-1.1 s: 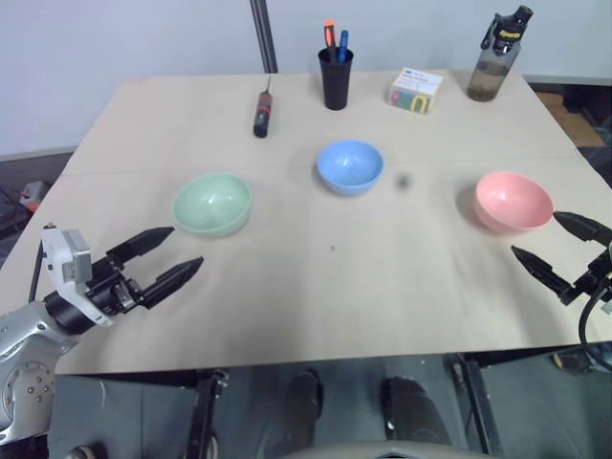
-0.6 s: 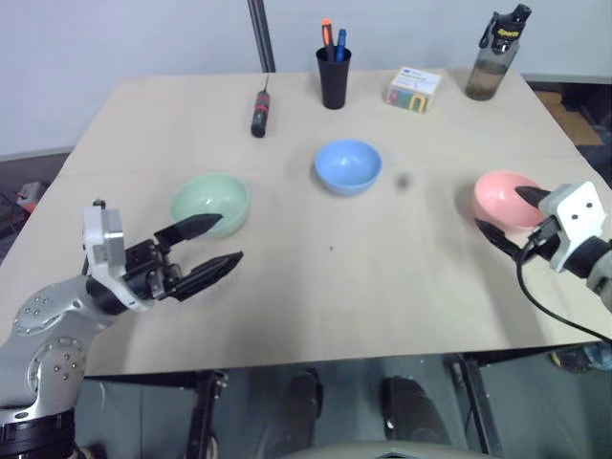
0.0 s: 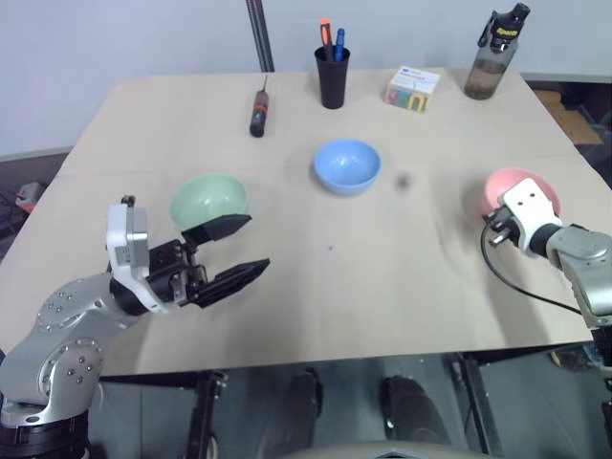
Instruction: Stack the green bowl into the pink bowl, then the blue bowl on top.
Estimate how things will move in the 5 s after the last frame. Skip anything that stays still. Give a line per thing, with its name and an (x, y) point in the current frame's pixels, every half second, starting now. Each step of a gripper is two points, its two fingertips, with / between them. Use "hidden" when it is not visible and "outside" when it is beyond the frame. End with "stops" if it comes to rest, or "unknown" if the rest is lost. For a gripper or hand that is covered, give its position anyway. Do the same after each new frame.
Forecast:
pink bowl: (521, 198) (394, 214) (375, 220) stops
green bowl: (209, 205) (209, 205) (209, 205) (204, 206) (207, 199) (313, 194) (359, 199) (369, 218) (374, 216) stops
left gripper: (252, 217)/(270, 259) (240, 205)/(269, 236) (207, 205)/(248, 226) (220, 209)/(252, 229) (226, 209)/(246, 220) (320, 219)/(329, 228) (352, 196)/(358, 218) (349, 148)/(352, 195) (326, 155)/(322, 193) (330, 172)/(321, 191) (330, 173)/(323, 192)
right gripper: (497, 206)/(483, 217) (389, 236)/(373, 246) (366, 214)/(349, 251) (355, 195)/(335, 243) (364, 191)/(344, 240) (438, 220)/(411, 263) (499, 231)/(460, 272) (491, 211)/(447, 256) (468, 207)/(426, 252) (463, 211)/(422, 256) (466, 213)/(425, 256)

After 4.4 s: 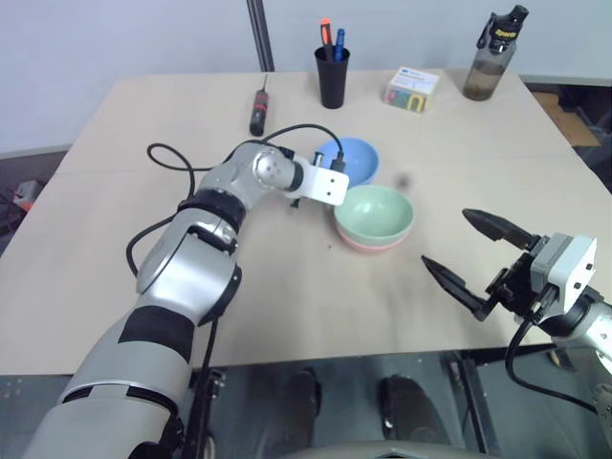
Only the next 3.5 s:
blue bowl: (346, 164) (344, 164) (341, 164) (344, 153) (371, 131) (378, 203) stops
left gripper: (330, 172)/(320, 191) (330, 173)/(323, 192) (331, 174)/(325, 193) (337, 175)/(335, 185) (356, 164)/(361, 175) (373, 192)/(360, 225) (301, 209)/(305, 243) (229, 236)/(248, 273)
right gripper: (462, 210)/(421, 255) (466, 213)/(425, 256) (470, 215)/(428, 257) (473, 220)/(431, 261) (493, 228)/(448, 269) (517, 229)/(469, 274) (515, 234)/(478, 278) (525, 235)/(495, 279)

